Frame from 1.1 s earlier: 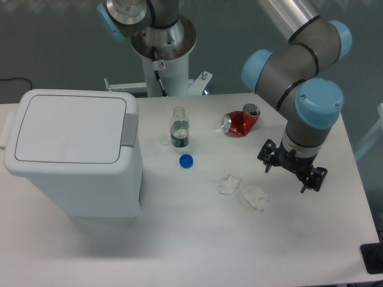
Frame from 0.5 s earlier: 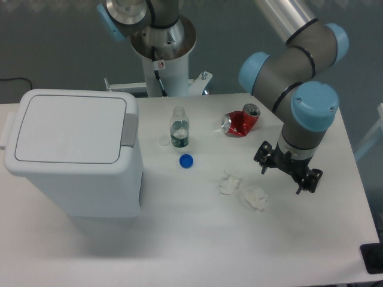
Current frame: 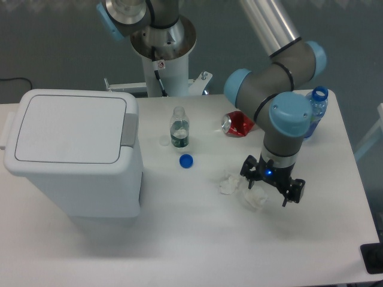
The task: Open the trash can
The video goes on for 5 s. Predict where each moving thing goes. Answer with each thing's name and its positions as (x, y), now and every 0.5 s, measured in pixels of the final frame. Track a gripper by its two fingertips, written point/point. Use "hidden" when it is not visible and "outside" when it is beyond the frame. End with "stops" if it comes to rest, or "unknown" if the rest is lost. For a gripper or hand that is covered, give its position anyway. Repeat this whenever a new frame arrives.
white trash can lid: (71, 129) (71, 129) (71, 129) (71, 129) (71, 129) (71, 129) (71, 129) (71, 129) (71, 129) (68, 126) (41, 104)
gripper: (286, 203)/(254, 187) (267, 208)/(231, 197) (240, 200)/(202, 191) (206, 184)/(166, 175) (169, 163)/(164, 162) (140, 138)/(140, 138) (131, 126)/(131, 126) (132, 129)/(132, 129) (133, 132)/(133, 132) (134, 135)/(134, 135) (136, 135)/(136, 135)

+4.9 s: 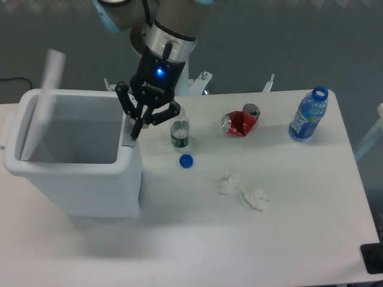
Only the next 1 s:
white trash can lid: (44, 104) (17, 103) (17, 103)
gripper: (135, 136)/(135, 136) (164, 132)/(135, 122) (270, 136)/(226, 130)

